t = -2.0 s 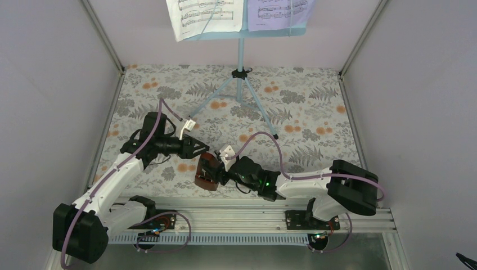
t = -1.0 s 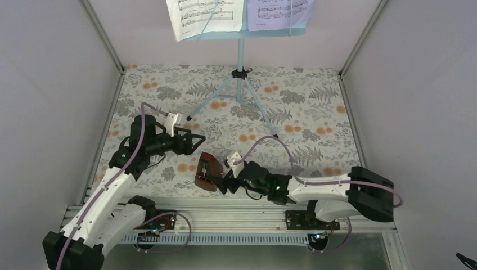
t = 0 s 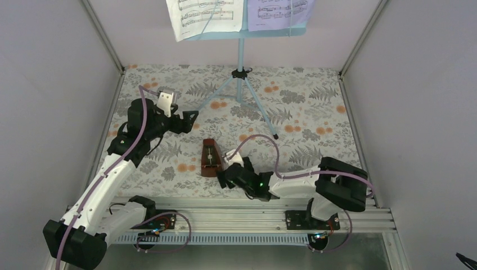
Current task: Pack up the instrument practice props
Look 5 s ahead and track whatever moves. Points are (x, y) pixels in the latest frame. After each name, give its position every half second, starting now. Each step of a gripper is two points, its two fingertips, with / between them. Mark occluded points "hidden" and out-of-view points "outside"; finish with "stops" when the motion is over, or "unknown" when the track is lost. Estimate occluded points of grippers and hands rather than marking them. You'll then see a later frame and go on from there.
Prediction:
clear plastic metronome cover: (233, 180) (238, 180) (238, 180) (239, 183) (241, 189) (242, 189) (244, 189) (244, 178) (241, 160) (236, 149) (235, 142)
robot's left gripper: (178, 106)/(198, 112) (173, 106)/(194, 113) (174, 107)/(195, 114) (173, 107)/(194, 114) (173, 108)/(194, 114) (173, 108)/(194, 114) (173, 108)/(194, 114) (179, 117)/(197, 123) (211, 142)/(222, 148) (232, 154)/(244, 160) (236, 147)/(249, 152)
robot's right gripper: (217, 171)/(237, 160) (227, 162)/(247, 152) (228, 174)/(244, 164) (225, 183)/(240, 172) (222, 188)/(238, 174) (225, 186)/(239, 173) (229, 179)/(240, 172) (240, 171)/(250, 166) (240, 148)/(251, 146) (241, 129)/(252, 128) (244, 123)/(254, 121)

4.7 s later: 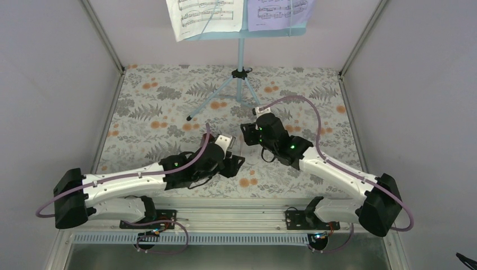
clear plastic metronome cover: (234, 145) (236, 141) (238, 137) (239, 135) (240, 132) (246, 131) (244, 134) (243, 143) (240, 151) (239, 159) (240, 158)
robot's left gripper: (232, 154)/(244, 159) (237, 144)/(248, 148) (241, 141)/(251, 144) (244, 144)/(249, 146) (245, 144)/(248, 145) (242, 135)/(244, 136) (244, 144)/(244, 146) (243, 152)/(242, 155) (240, 159)/(238, 162) (239, 162)/(237, 166) (236, 141)/(233, 165)
robot's right gripper: (243, 125)/(253, 124) (244, 122)/(254, 121) (243, 122)/(253, 121) (243, 122)/(253, 120) (239, 122)/(260, 118) (260, 106)/(275, 99) (253, 138)/(247, 112) (249, 156)/(232, 127) (245, 155)/(231, 136) (244, 156)/(231, 142) (243, 154)/(233, 137)

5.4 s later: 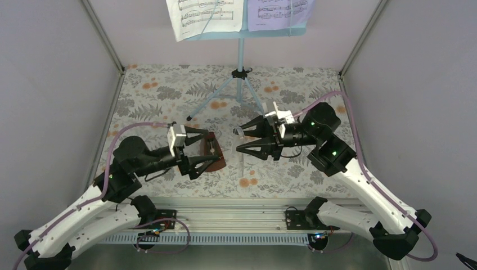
clear plastic metronome cover: (238, 151) (233, 152) (231, 150) (231, 150) (231, 151) (228, 152) stops
robot's left gripper: (208, 132)/(217, 156) (194, 143)/(213, 152) (198, 163)/(216, 166) (212, 163)/(228, 167) (212, 151)/(226, 158) (205, 126)/(220, 130) (216, 127)/(224, 130) stops
robot's right gripper: (237, 147)/(234, 132) (228, 139)/(233, 130) (227, 136)/(233, 128) (229, 135)/(235, 127) (234, 141)/(241, 133) (227, 149)/(235, 140) (227, 146)/(235, 138) (228, 142)/(237, 135) (225, 142)/(234, 135) stops

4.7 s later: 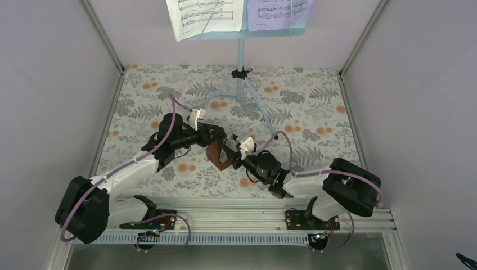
robot's left gripper: (219, 128)/(223, 130) (219, 128)/(223, 130) (219, 128)/(223, 130) (219, 128)/(223, 130) (219, 128)/(223, 130) (218, 128)/(223, 131) (206, 112)/(223, 121) (217, 125)/(235, 139) (218, 129)/(231, 139) (220, 130)/(229, 137) (215, 131)/(232, 136)
robot's right gripper: (222, 143)/(231, 136) (222, 144)/(231, 136) (221, 144)/(231, 136) (220, 144)/(229, 136) (217, 144)/(227, 136) (213, 151)/(232, 136) (230, 143)/(253, 130) (266, 123)/(289, 121) (265, 129)/(288, 127) (265, 129)/(288, 128) (240, 147)/(259, 136)

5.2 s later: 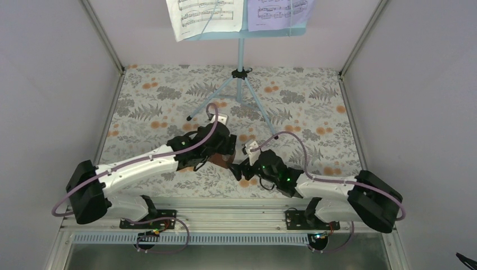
brown wooden metronome: (221, 151) (221, 147) (226, 139) (225, 139) (225, 140) (226, 142) (227, 141) (227, 141) (228, 141) (224, 143) (213, 146)
clear plastic metronome cover: (228, 150) (228, 146) (232, 135) (232, 136) (233, 138) (233, 139) (233, 138) (234, 138) (235, 137) (230, 139) (219, 143)
robot's left gripper: (212, 131)/(235, 137) (205, 123)/(230, 131) (211, 117)/(231, 129) (226, 115)/(240, 131) (230, 121)/(237, 132) (233, 123)/(238, 133) (234, 123)/(239, 133) (234, 121)/(239, 131) (230, 123)/(239, 139) (196, 85)/(219, 103) (183, 89)/(209, 102)
robot's right gripper: (227, 163)/(244, 150) (221, 161)/(240, 150) (236, 149)/(256, 141) (233, 156)/(249, 144) (230, 165)/(246, 151) (230, 163)/(246, 149) (229, 160)/(245, 145) (233, 157)/(243, 148) (236, 149)/(256, 137) (249, 132)/(264, 130) (222, 154)/(233, 147)

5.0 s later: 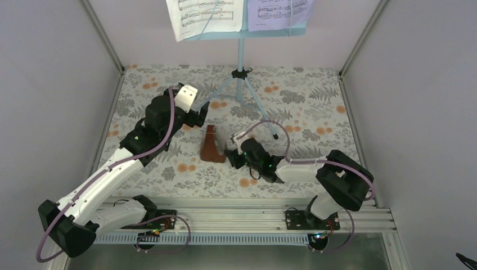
brown wooden metronome: (213, 145) (206, 148) (206, 148) (195, 159) (188, 168) stops
clear plastic metronome cover: (219, 142) (212, 145) (212, 145) (198, 156) (188, 167) stops
light blue music stand: (241, 60) (241, 60) (241, 60) (241, 60) (241, 60) (241, 60) (241, 60) (240, 61) (239, 68) (241, 77) (243, 78)
white sheet music page: (205, 17) (205, 17) (205, 17) (205, 17) (205, 17) (205, 17) (205, 17) (204, 18) (200, 21) (200, 27) (201, 28)
purple sheet music page: (279, 15) (279, 15) (279, 15) (279, 15) (279, 15) (279, 15) (279, 15) (279, 16) (281, 21) (288, 28) (290, 29)
robot's left gripper: (184, 89)/(209, 102) (180, 87)/(207, 99) (175, 90)/(201, 101) (169, 91)/(197, 101) (167, 91)/(195, 100) (153, 88)/(179, 92) (157, 88)/(183, 94) (157, 89)/(183, 95) (157, 88)/(183, 94) (146, 89)/(174, 92) (136, 84)/(165, 84)
robot's right gripper: (225, 151)/(236, 145) (225, 152)/(240, 138) (208, 152)/(217, 133) (196, 168)/(204, 148) (193, 181)/(203, 161) (252, 118)/(273, 112) (244, 78)/(260, 72) (234, 57)/(241, 53) (233, 66)/(236, 64) (240, 79)/(246, 76) (243, 100)/(264, 93)

